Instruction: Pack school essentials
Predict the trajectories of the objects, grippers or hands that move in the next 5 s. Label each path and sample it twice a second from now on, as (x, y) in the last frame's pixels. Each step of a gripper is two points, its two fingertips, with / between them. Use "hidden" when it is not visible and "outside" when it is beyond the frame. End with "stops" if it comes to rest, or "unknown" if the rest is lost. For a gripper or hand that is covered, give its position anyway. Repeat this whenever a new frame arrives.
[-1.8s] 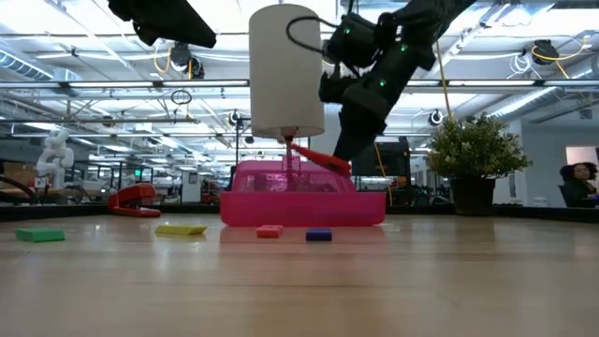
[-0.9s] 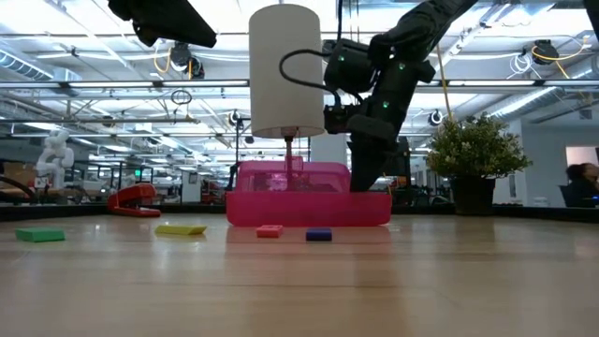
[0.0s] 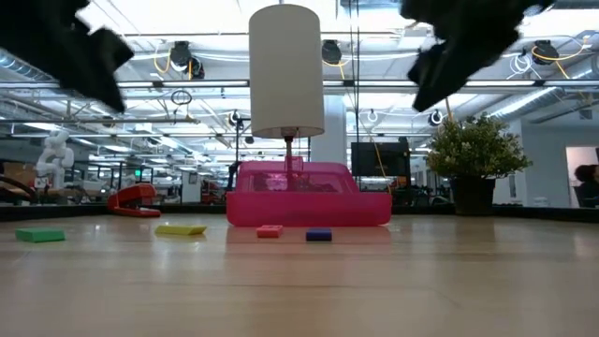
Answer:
green eraser: (40, 235) (40, 235) (40, 235) (43, 235) (84, 208) (182, 148) (259, 143) (271, 170) hidden hidden hidden
robot's left gripper: (125, 106)/(97, 94) (82, 180)/(17, 185) (65, 231)/outside (48, 246)/(17, 252) (73, 225)/(51, 229) (179, 153)/(169, 153) (263, 134)/(264, 132) (256, 188)/(258, 188) (251, 168)/(255, 166) (207, 131)/(193, 126) (194, 174)/(172, 176)
robot's right gripper: (431, 94)/(417, 108) (490, 68)/(468, 88) (488, 67)/(465, 85) (489, 69)/(465, 85) (486, 70)/(461, 85) (483, 95)/(461, 105) (482, 96)/(459, 104) (482, 96)/(459, 105) (477, 96)/(456, 105) (469, 85)/(449, 96) (463, 77)/(443, 88)

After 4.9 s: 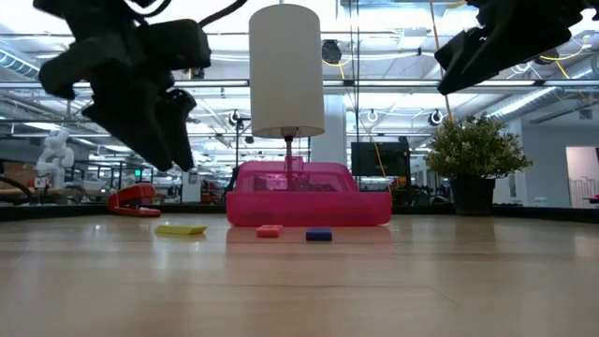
yellow eraser: (181, 229) (181, 229) (181, 229) (181, 229) (205, 195) (255, 145) (275, 147) hidden hidden hidden hidden
robot's left gripper: (191, 167)/(170, 169) (190, 209)/(169, 215) (192, 238)/(169, 246) (185, 241)/(171, 246) (204, 209)/(195, 210) (272, 131)/(272, 131) (277, 160)/(279, 160) (267, 189)/(270, 192) (272, 141)/(277, 136) (255, 112)/(263, 103) (250, 120)/(261, 105)
robot's right gripper: (463, 77)/(443, 88) (464, 78)/(444, 89) (465, 79)/(444, 90) (465, 79)/(444, 90) (465, 79)/(444, 90) (465, 79)/(445, 90) (464, 79)/(444, 89) (450, 72)/(433, 82) (447, 67)/(430, 78) stops

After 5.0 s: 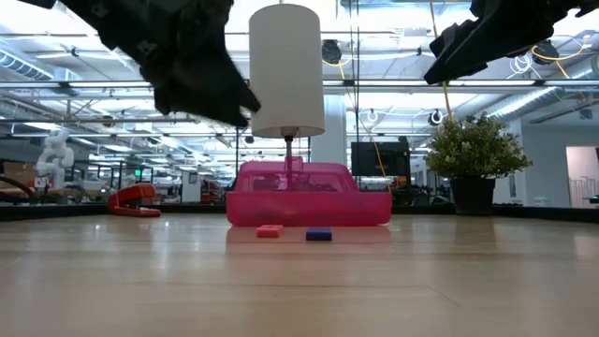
pink eraser: (270, 231) (270, 231) (275, 231) (276, 230) (282, 227) (290, 172) (282, 136) hidden hidden hidden hidden
robot's left gripper: (250, 120)/(261, 105) (254, 186)/(278, 177) (253, 220)/(282, 222) (259, 228)/(290, 227) (275, 235)/(293, 236) (284, 210)/(286, 210) (276, 127)/(277, 126) (267, 165)/(266, 162) (271, 173)/(271, 171) (292, 139)/(292, 135) (286, 122)/(301, 105)

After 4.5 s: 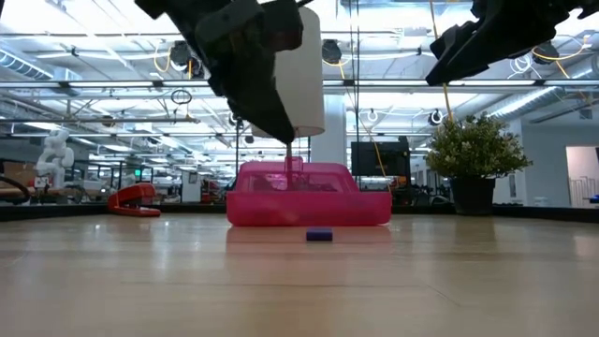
purple eraser: (319, 234) (319, 234) (319, 234) (314, 234) (293, 234) (293, 234) (293, 234) (293, 234) (296, 234) (293, 233) (287, 203)
robot's left gripper: (292, 139)/(292, 135) (286, 122)/(301, 105) (280, 118)/(299, 100) (276, 114)/(301, 95) (284, 147)/(311, 134) (280, 205)/(297, 216) (284, 217)/(301, 227) (283, 235)/(302, 245) (286, 241)/(296, 246) (287, 242)/(295, 246) (289, 186)/(295, 188)
robot's right gripper: (449, 69)/(431, 80) (448, 69)/(431, 80) (408, 119)/(395, 129) (354, 233)/(349, 233) (320, 244)/(317, 243) (374, 227)/(364, 227) (425, 180)/(402, 183) (455, 140)/(427, 148) (466, 143)/(437, 152) (474, 145)/(443, 154) (480, 147)/(449, 156)

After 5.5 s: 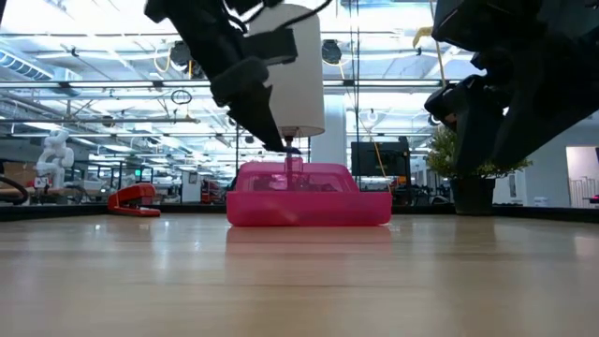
yellow and green crayon box: hidden hidden hidden hidden hidden hidden hidden hidden hidden (588, 190) (464, 129)
robot's left gripper: (280, 147)/(281, 149) (268, 191)/(268, 193) (254, 201)/(254, 204) (249, 200)/(250, 205) (259, 171)/(261, 175) (267, 133)/(269, 134) (267, 132)/(269, 133) (267, 133)/(269, 134) (267, 133)/(269, 134) (266, 134)/(268, 135) (230, 125)/(231, 126)
robot's right gripper: (494, 166)/(463, 172) (486, 164)/(459, 171) (564, 152)/(525, 170) outside/(591, 151) outside outside outside outside outside outside (482, 133)/(447, 150)

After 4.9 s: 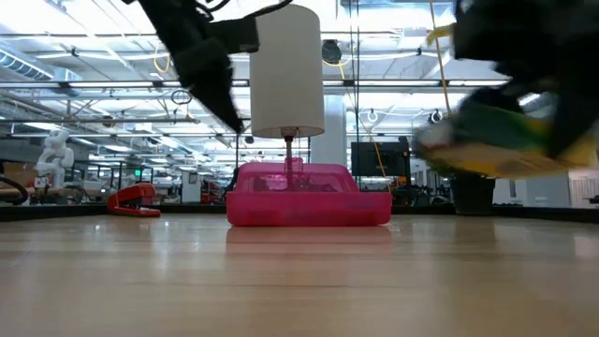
yellow and green crayon box: (505, 143) (349, 90) (299, 156) (287, 194) (282, 196) stops
robot's left gripper: (243, 131)/(244, 132) (207, 92)/(207, 92) (193, 84)/(194, 83) (190, 81)/(189, 78) (189, 80)/(189, 77) (208, 37)/(204, 31) outside (237, 37)/(236, 35) (189, 61)/(187, 59) (174, 96)/(172, 95) (167, 84)/(165, 83)
robot's right gripper: (557, 159)/(498, 173) (366, 102)/(361, 110) (314, 164)/(315, 161) (305, 191)/(306, 184) (303, 145)/(303, 144) (352, 16)/(347, 33) (438, 13)/(429, 19) (465, 46)/(465, 47) (475, 72)/(475, 72) (493, 87)/(493, 87) (485, 90)/(485, 90)

